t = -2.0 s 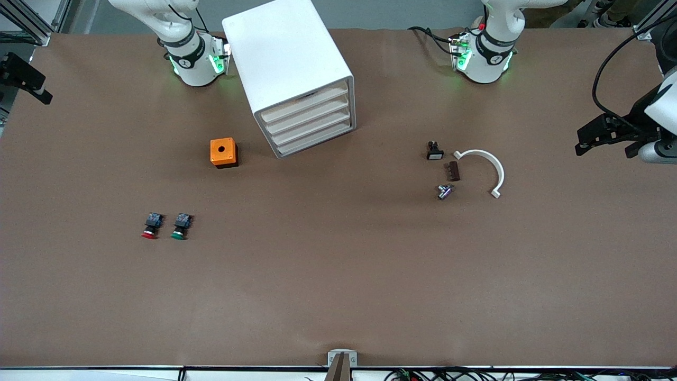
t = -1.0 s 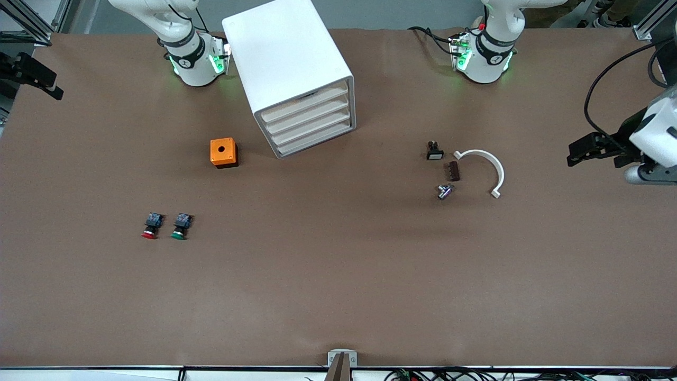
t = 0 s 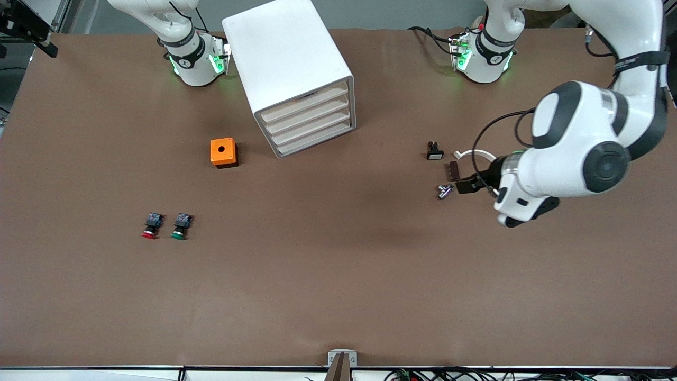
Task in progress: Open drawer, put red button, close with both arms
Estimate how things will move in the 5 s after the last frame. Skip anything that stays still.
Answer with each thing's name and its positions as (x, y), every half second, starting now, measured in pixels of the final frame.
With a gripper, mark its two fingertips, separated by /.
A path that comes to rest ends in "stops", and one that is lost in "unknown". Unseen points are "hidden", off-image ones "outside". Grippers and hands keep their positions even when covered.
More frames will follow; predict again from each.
robot's left gripper: (459, 183)/(490, 170) (432, 182)/(459, 163) (407, 178)/(428, 152) (376, 165)/(389, 134) (362, 160)/(369, 131) (348, 151)/(352, 124) (338, 136)/(339, 118) (333, 121)/(333, 107) (329, 107)/(330, 96) (329, 100)/(329, 97) (332, 107)/(332, 105)
robot's right gripper: (7, 54)/(55, 54) outside/(45, 46) (3, 55)/(50, 52) (21, 87)/(65, 85) (56, 112)/(99, 106) (9, 134)/(55, 135) outside/(29, 160) (18, 184)/(51, 196) (72, 224)/(97, 237) (109, 230)/(133, 242) (133, 217)/(156, 228)

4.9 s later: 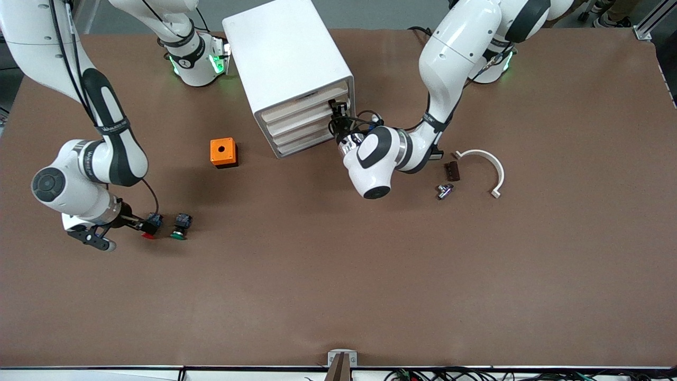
red push button: (152, 225) (152, 225) (152, 225) (147, 223) (133, 206) (204, 167) (264, 151) (297, 153) (318, 150) (328, 148) (332, 151)
white drawer: (293, 87) (301, 102) (312, 123) (313, 127) stops
robot's left gripper: (330, 103)/(330, 101) (339, 122)/(339, 118) (349, 142)/(349, 138) (352, 150)/(352, 143) (356, 166)/(358, 142) (356, 181)/(367, 152) (385, 189)/(408, 168) (406, 206)/(433, 195) (405, 229)/(434, 220) stops
robot's right gripper: (128, 220)/(152, 231) (137, 214)/(160, 224) (139, 213)/(162, 222) (148, 215)/(158, 219) (126, 195)/(137, 202) (205, 147)/(215, 157) (274, 135)/(281, 146) (308, 143)/(313, 154) (324, 137)/(329, 148) (336, 135)/(340, 146) (339, 139)/(344, 150)

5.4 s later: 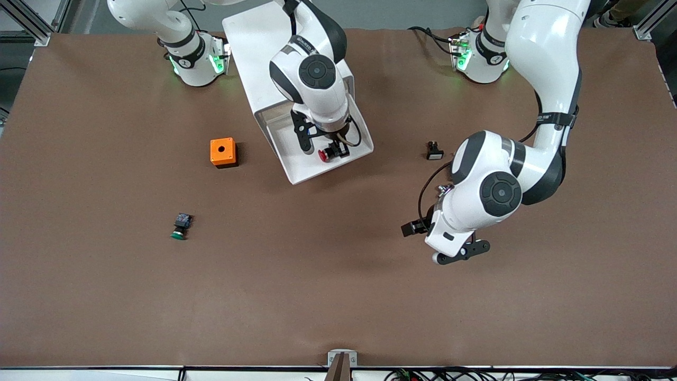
white drawer: (314, 129) (314, 129) (314, 129) (314, 129) (314, 129) (314, 129) (314, 129) (312, 126) (304, 110) (296, 93) (293, 87)
robot's left gripper: (408, 232)/(438, 223) (408, 231)/(439, 223) (410, 232)/(440, 223) (403, 229)/(433, 218) (383, 217)/(412, 206) (361, 203)/(390, 191) (342, 186)/(370, 175) (327, 173)/(355, 162) (314, 157)/(341, 147) (302, 143)/(329, 132) (294, 134)/(320, 122)
robot's right gripper: (339, 137)/(344, 152) (318, 135)/(334, 161) (218, 178)/(243, 201) (99, 184)/(133, 197) (47, 173)/(86, 180) (15, 166)/(57, 171) (4, 161)/(48, 166) outside/(30, 156) outside/(35, 143) outside/(34, 114) outside/(36, 118)

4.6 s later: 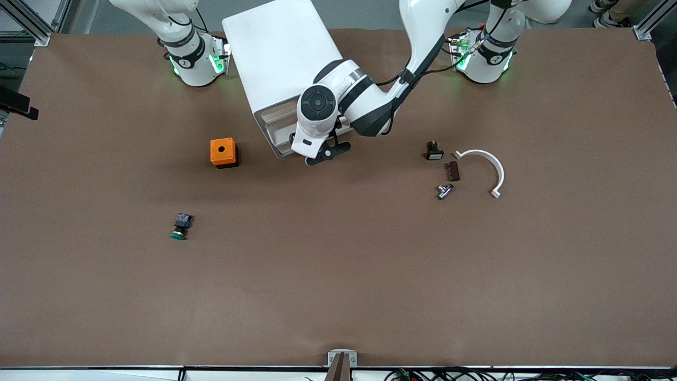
robot's left gripper: (301, 141)/(327, 131) (294, 133)/(320, 122) (292, 130)/(318, 119) (296, 137)/(322, 126) (324, 164)/(354, 152) (412, 154)/(448, 146) (506, 142)/(544, 140) (543, 120)/(581, 119) (550, 122)/(591, 120) (569, 127)/(614, 126) (570, 126)/(614, 127)
robot's right gripper: outside/(35, 115) outside/(37, 116) outside/(39, 112) outside/(37, 112) outside/(39, 109) outside/(43, 105) outside/(42, 104) outside/(42, 103) (6, 105)/(51, 103) (4, 105)/(50, 103) outside/(45, 103)

